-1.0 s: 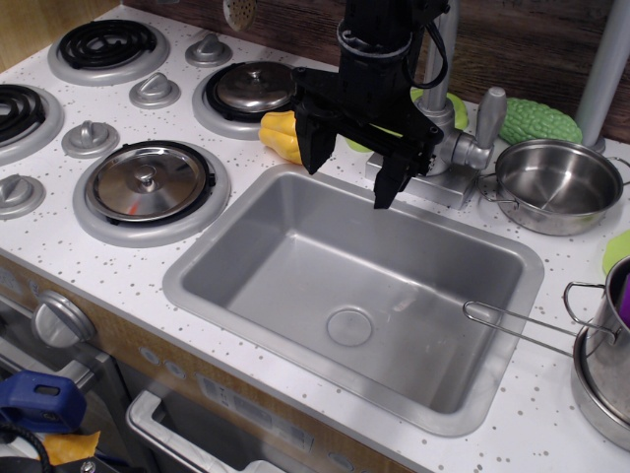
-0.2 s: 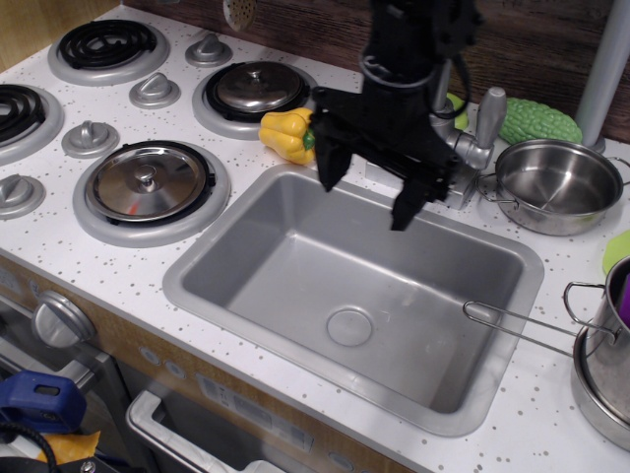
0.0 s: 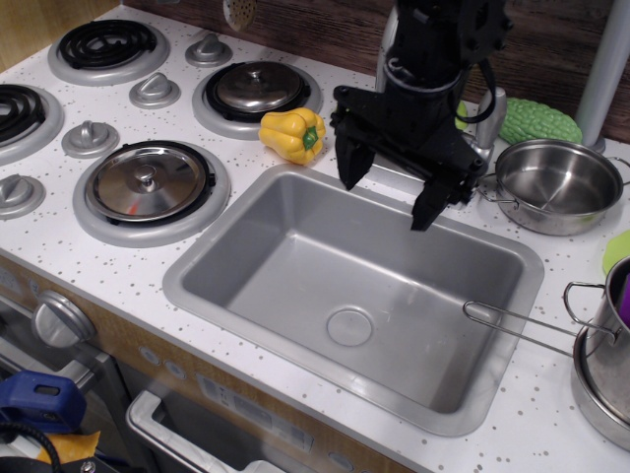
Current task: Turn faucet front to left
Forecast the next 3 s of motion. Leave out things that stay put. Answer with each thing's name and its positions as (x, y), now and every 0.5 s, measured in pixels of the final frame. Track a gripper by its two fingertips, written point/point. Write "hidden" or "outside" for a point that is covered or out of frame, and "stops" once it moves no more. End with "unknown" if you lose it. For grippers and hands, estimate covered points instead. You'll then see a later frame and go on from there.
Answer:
gray curved faucet spout: (418, 54) (418, 54) (418, 54) (410, 51) (402, 45) (398, 40) (398, 36)
black robot gripper: (348, 189)/(418, 230) (386, 145)/(459, 185) (409, 125)/(483, 166) (390, 115)/(458, 156) (368, 103)/(430, 145) (340, 85)/(395, 126) (333, 79)/(382, 118)

